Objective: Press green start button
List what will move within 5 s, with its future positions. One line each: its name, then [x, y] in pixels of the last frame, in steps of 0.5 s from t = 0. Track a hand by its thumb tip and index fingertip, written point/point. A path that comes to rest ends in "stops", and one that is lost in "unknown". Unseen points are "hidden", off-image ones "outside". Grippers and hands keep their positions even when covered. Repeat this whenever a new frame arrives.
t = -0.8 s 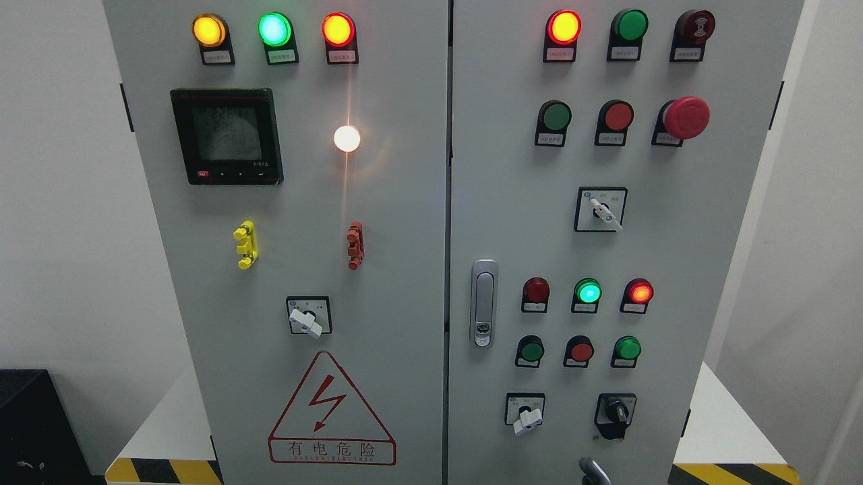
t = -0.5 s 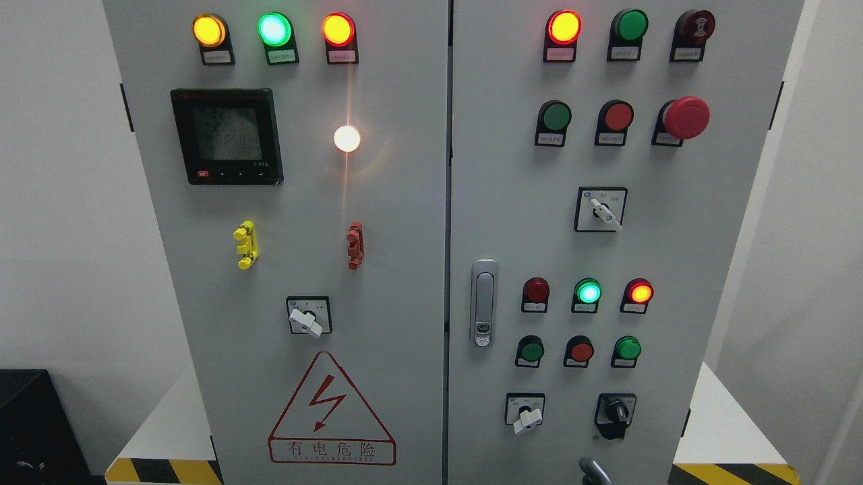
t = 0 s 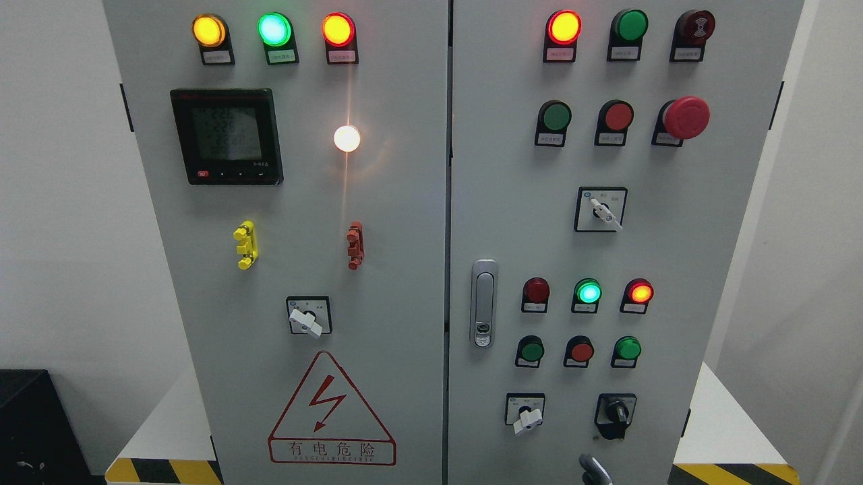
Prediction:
robot hand: [570, 484]/[584, 459] [561, 484]/[592, 442] [543, 483]/[585, 416] [530, 477]/[580, 392] [530, 454]/[576, 377] [522, 435]/[562, 364] [512, 429]/[546, 358] [504, 426]/[536, 352] stops

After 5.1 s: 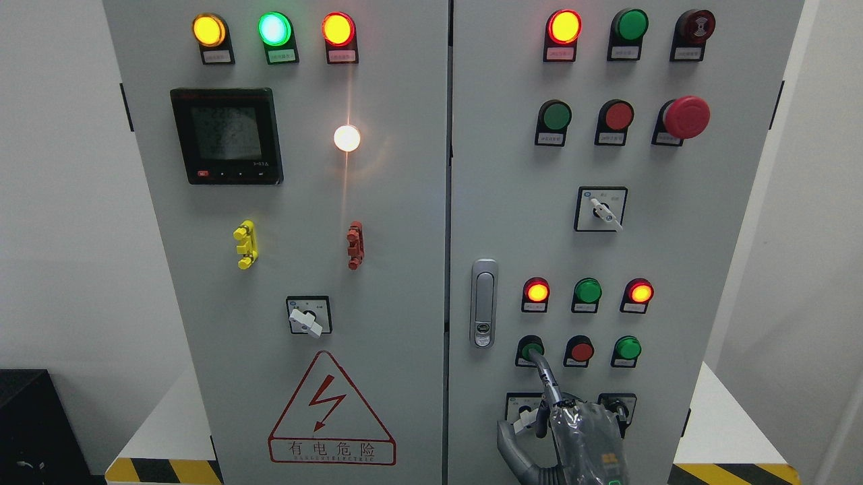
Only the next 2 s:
robot hand: [503, 424]/[534, 353] [514, 431]/[543, 364] [524, 451]/[565, 378] [540, 466]/[575, 387] [566, 473]/[576, 389]

